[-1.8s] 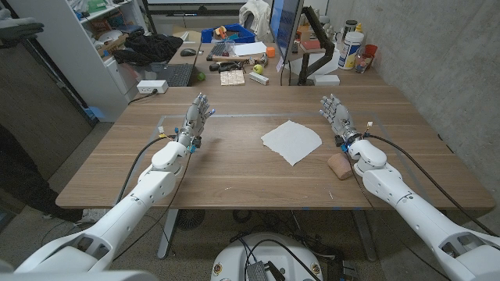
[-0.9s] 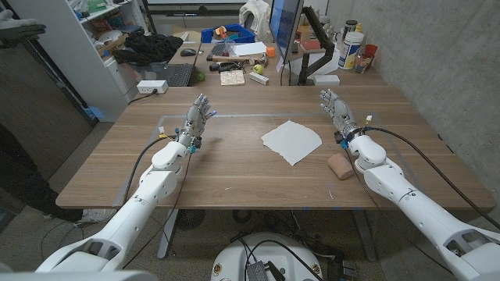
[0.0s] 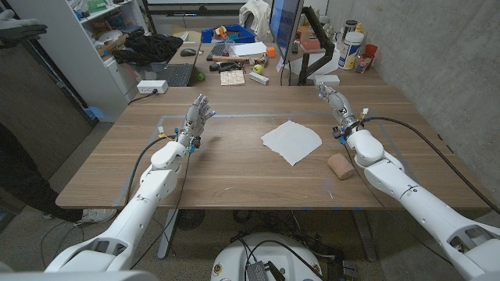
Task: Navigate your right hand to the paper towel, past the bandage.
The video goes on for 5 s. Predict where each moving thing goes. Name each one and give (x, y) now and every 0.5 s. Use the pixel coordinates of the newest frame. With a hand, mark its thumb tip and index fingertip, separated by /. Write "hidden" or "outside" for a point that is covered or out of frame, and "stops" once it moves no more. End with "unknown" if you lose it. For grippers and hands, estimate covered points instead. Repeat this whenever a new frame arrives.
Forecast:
right robot hand: (320, 95)/(318, 84) (318, 91)/(315, 80) (314, 86)/(311, 78) (309, 82)/(306, 76) (305, 81)/(301, 76) (300, 83)/(296, 77) (295, 85)/(292, 80) (292, 89)/(289, 84) (290, 93)/(287, 88) (288, 98)/(286, 93) (286, 102)/(285, 96)

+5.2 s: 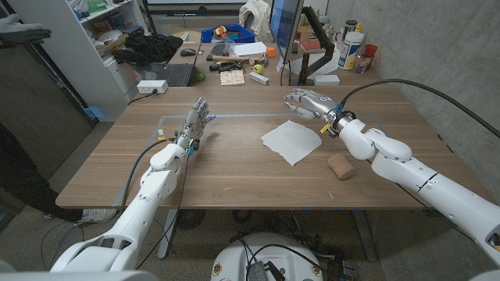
right robot hand: (285, 103)/(284, 98) (284, 107)/(284, 101) (283, 110)/(282, 105) (283, 113)/(282, 109) (283, 115)/(282, 111) (283, 117)/(282, 114) (284, 120)/(282, 116) (283, 123)/(282, 119) (283, 125)/(282, 121) stops

